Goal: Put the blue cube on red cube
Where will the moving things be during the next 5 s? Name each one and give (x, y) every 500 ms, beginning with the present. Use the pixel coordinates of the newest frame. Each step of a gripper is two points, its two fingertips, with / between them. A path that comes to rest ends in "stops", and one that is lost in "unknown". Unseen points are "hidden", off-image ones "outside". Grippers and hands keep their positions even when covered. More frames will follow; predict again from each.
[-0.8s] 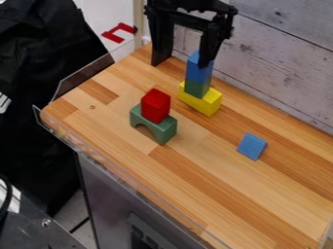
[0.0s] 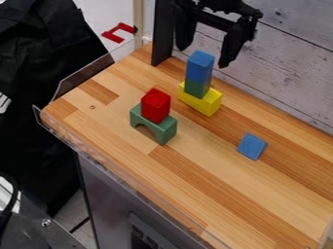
blue cube: (200, 67) (200, 67) (200, 66) (199, 66) (198, 66) (194, 52) (170, 48) (149, 78) (146, 78) stops
black robot gripper: (181, 49)/(222, 67) (182, 51)/(222, 67) (182, 54)/(219, 68) (181, 59)/(213, 71) (181, 65)/(206, 73) (175, 51)/(202, 59) (150, 46)/(176, 55) (127, 79)/(152, 86) (124, 79)/(149, 86) stops

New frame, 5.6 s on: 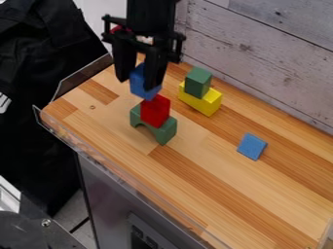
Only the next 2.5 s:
blue cube: (146, 83) (150, 92) (153, 94) (156, 96) stops
black robot gripper: (122, 81)/(148, 90) (127, 91)/(153, 101) (130, 94)/(156, 102) (132, 96)/(159, 106) (127, 97)/(166, 111) (133, 53)/(175, 63)

